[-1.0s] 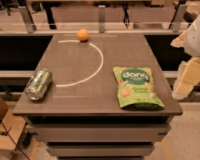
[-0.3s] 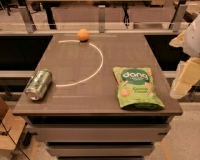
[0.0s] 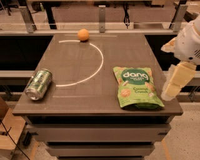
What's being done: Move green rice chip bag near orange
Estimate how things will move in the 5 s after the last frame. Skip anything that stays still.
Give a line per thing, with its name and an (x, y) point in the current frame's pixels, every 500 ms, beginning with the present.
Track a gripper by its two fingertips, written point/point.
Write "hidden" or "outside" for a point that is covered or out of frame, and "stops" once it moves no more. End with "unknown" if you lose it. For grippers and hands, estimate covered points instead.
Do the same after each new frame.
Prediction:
green rice chip bag: (137, 88) (137, 88) (137, 88) (137, 88) (137, 86) (138, 85) (138, 84) (138, 83) (138, 81) (137, 75) (135, 68)
robot gripper: (162, 49)/(163, 98) (155, 54)/(156, 100) (152, 58)/(152, 102) (144, 64)/(143, 105) (136, 71)/(130, 109) (135, 71)/(128, 108) (133, 72)/(127, 103) (133, 73)/(126, 97) (132, 74)/(126, 92) (131, 67)/(127, 80) (129, 60)/(127, 69)

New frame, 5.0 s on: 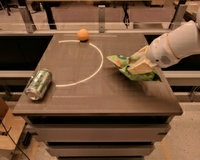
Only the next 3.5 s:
green rice chip bag: (135, 68) (131, 59) (128, 47) (124, 44) (121, 42) (115, 42) (111, 42) (109, 42)
robot gripper: (129, 60)/(127, 69) (126, 51)/(124, 60) (123, 40)/(122, 48) (120, 38)/(119, 45) (117, 36)/(116, 43) (112, 36)/(110, 42) (108, 36)/(106, 42) (106, 37)/(104, 42)

